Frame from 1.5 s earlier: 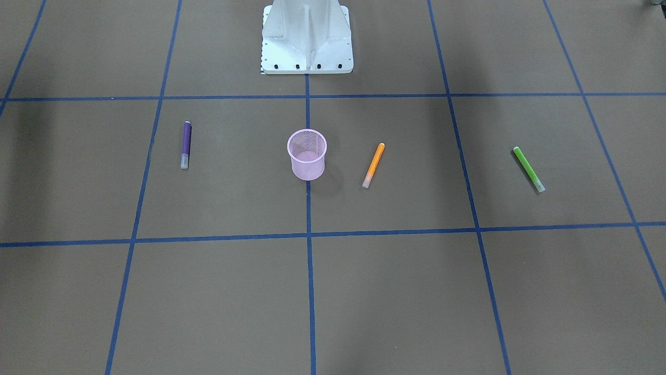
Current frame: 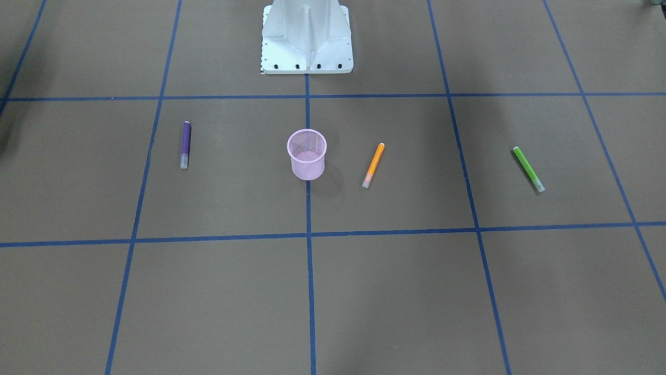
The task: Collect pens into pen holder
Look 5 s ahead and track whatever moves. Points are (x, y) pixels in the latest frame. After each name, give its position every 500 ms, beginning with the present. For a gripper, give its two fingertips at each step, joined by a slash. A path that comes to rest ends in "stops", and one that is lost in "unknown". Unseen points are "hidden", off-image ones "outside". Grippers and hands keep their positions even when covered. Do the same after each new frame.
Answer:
yellow pen: hidden hidden hidden hidden hidden hidden hidden hidden hidden (218, 168) (266, 149)
robot's right gripper: outside outside outside outside outside outside outside (15, 213)/(7, 217) (136, 197)/(129, 202) (239, 170)/(233, 176) (293, 152)/(287, 157)

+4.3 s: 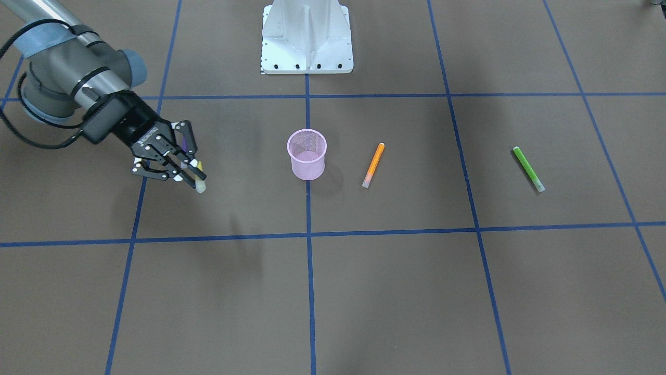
yellow pen: (200, 175) (248, 157) (296, 138) (314, 136) (309, 146) (305, 155) stops
robot's left gripper: outside outside outside outside outside outside outside/(662, 126) (648, 140)/(614, 137) (604, 157)/(570, 159) (575, 174)/(543, 177) (556, 178)/(532, 180)
robot's right gripper: (205, 180)/(199, 186) (277, 158)/(271, 163) (314, 142)/(308, 147) (322, 138)/(316, 142) (322, 141)/(314, 146) (329, 135)/(294, 155) (301, 163)/(259, 180) (213, 190)/(164, 200) (100, 198)/(41, 212) (43, 196)/outside (36, 197)/outside

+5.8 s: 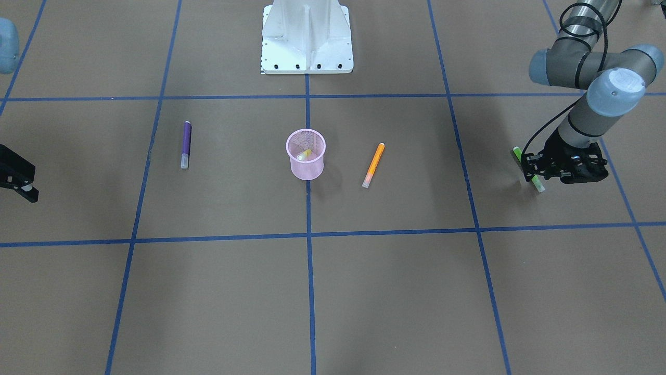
green pen: (529, 170) (530, 170) (531, 170) (531, 170) (531, 170) (523, 173) (488, 181) (422, 181) (345, 152) (315, 147) (309, 154)
robot's left gripper: (544, 178)/(526, 179) (541, 178)/(527, 179) (538, 178)/(530, 179) (537, 178)/(530, 179) (537, 178)/(529, 179) (531, 178)/(525, 178) (497, 197)/(490, 196) (425, 190)/(418, 186) (331, 152)/(325, 146) (304, 144)/(299, 138) (301, 147)/(289, 135)

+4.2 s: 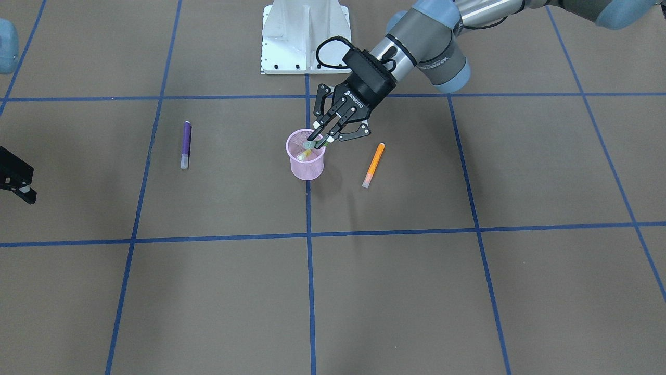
green pen: (318, 142) (313, 149) (308, 156) stops
purple pen: (186, 145) (186, 145) (186, 145) (186, 145) (186, 145) (186, 145) (186, 145) (186, 145) (186, 145) (190, 147) (199, 154)
robot's left gripper: (316, 147)/(311, 141) (302, 144)/(296, 138) (305, 149)/(285, 128) (333, 162)/(304, 133) (428, 178)/(392, 152) (533, 175)/(491, 154) (569, 168)/(525, 148) stops
robot's right gripper: (32, 200)/outside (32, 201)/outside (32, 201)/outside (43, 199)/outside (96, 182)/(42, 190) (157, 153)/(109, 157) (178, 147)/(138, 150) (199, 142)/(163, 143) (196, 148)/(172, 149) (193, 150)/(175, 151) (190, 151)/(184, 151)

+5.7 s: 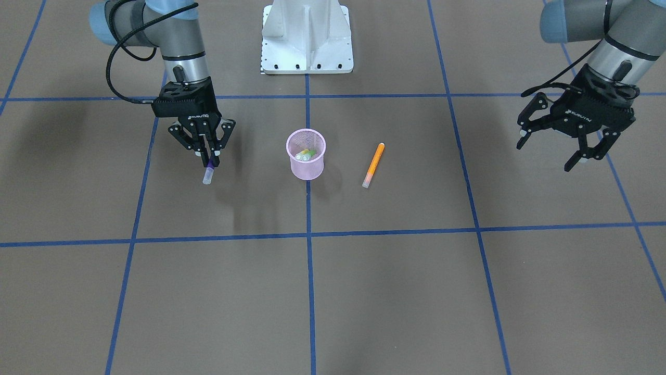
purple pen: (211, 164) (244, 158) (277, 152) (293, 151) (298, 153) (303, 155) stops
robot's left gripper: (564, 169)/(520, 148) (563, 170)/(519, 150) (563, 173)/(520, 153) (564, 175)/(521, 155) (563, 176)/(520, 156) (539, 172)/(499, 155) (459, 167)/(424, 151) (405, 177)/(372, 165) (382, 184)/(357, 175) (381, 184)/(361, 177) (379, 183)/(362, 177)
robot's right gripper: (216, 165)/(209, 166) (258, 158)/(251, 159) (288, 156)/(281, 156) (298, 150)/(291, 151) (308, 147)/(282, 149) (307, 149)/(268, 153) (256, 183)/(213, 184) (164, 199)/(114, 206) (123, 201)/(71, 211) stops

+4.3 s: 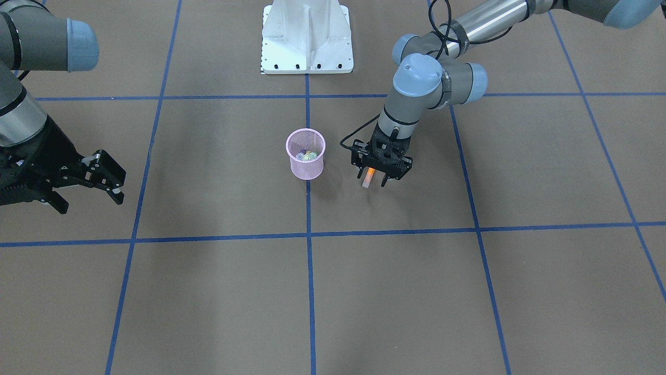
orange pen: (374, 166) (374, 166) (374, 166) (373, 166) (371, 166) (350, 154) (329, 142) (311, 136) (303, 144) stops
robot's left gripper: (381, 184)/(360, 177) (380, 184)/(362, 177) (377, 182)/(362, 177) (375, 180)/(362, 175) (369, 178)/(363, 176) (346, 160)/(339, 157) (311, 143)/(306, 138) (303, 148)/(298, 142) (296, 146)/(287, 136) (310, 153)/(284, 121) (373, 180)/(342, 152)
robot's right gripper: (121, 201)/(69, 211) (120, 201)/(67, 211) (119, 201)/(67, 211) (119, 202)/(67, 211) (119, 202)/(67, 211) (120, 202)/(67, 211) (119, 202)/(67, 212) (119, 202)/(66, 212) (119, 203)/(66, 212) (110, 205)/(57, 215) (46, 211)/outside

